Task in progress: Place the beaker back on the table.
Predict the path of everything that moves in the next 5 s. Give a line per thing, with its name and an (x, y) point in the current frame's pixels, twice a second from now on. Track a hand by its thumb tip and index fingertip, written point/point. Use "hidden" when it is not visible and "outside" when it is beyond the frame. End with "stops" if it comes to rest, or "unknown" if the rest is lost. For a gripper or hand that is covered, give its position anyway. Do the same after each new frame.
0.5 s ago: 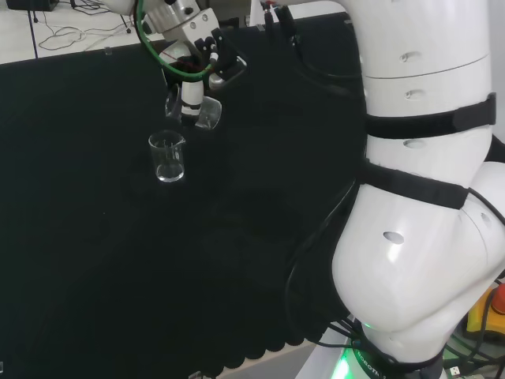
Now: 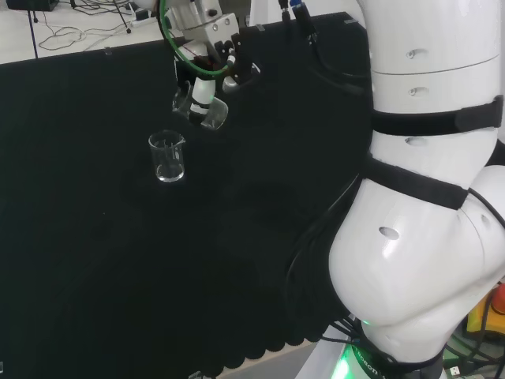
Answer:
clear glass beaker: (200, 108) (204, 113) (207, 117) (211, 122) (215, 128) (217, 132) (218, 133) (219, 134) (221, 135) (225, 135) (227, 136)
white and black robot hand: (194, 122)/(181, 93) (198, 126)/(188, 97) (201, 129)/(195, 101) (205, 133)/(201, 105) (209, 138)/(207, 111) (211, 141)/(211, 113) (212, 143)/(212, 115) (213, 146)/(213, 117) (215, 148)/(215, 118) (219, 148)/(219, 118) (220, 148)/(222, 119)

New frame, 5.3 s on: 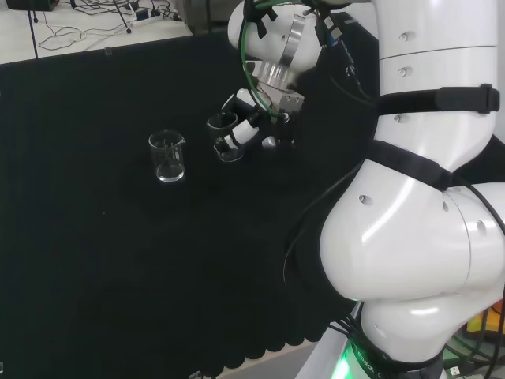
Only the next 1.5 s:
white and black robot hand: (219, 148)/(222, 119) (217, 147)/(216, 112) (216, 145)/(213, 110) (216, 135)/(212, 102)

